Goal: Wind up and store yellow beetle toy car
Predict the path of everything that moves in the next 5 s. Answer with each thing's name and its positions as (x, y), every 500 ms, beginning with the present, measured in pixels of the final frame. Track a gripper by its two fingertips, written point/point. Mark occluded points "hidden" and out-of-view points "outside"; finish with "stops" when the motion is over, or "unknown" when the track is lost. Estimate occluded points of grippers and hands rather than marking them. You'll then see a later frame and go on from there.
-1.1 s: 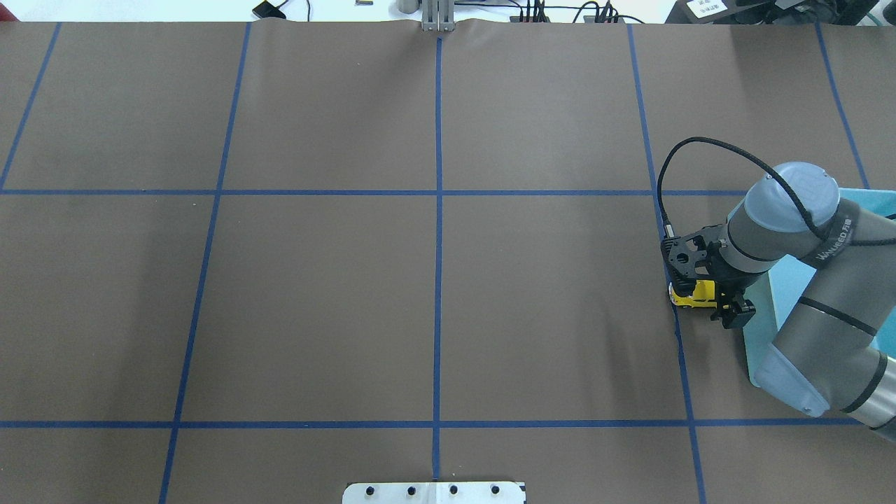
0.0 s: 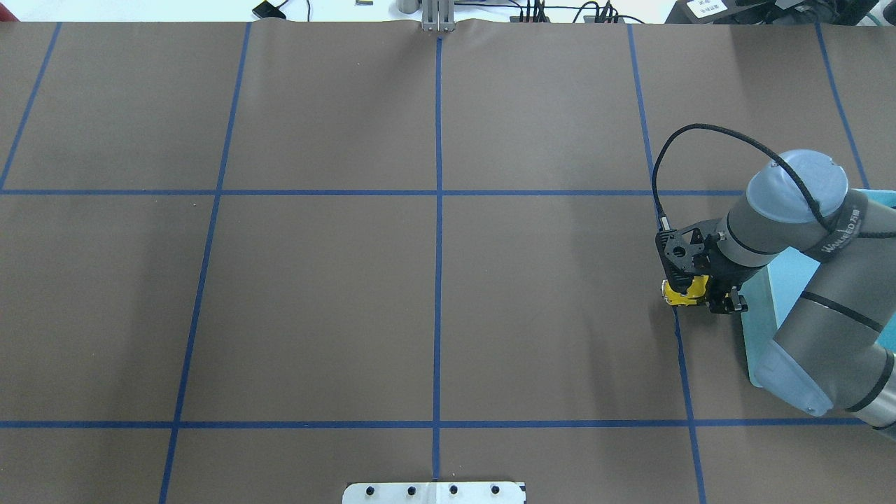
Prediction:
yellow beetle toy car: (693, 290) (716, 243) (817, 259) (847, 278) (846, 287) (840, 292) (833, 297) (827, 300) (814, 306) stops
robot's right gripper: (692, 309)/(683, 285) (719, 259)/(710, 232) (823, 275)/(809, 249) (845, 297)/(832, 273) (850, 311)/(837, 288) (838, 313)/(826, 290) (827, 318)/(815, 296) (822, 321)/(810, 298) (825, 325)/(807, 292) (832, 318)/(808, 270) outside

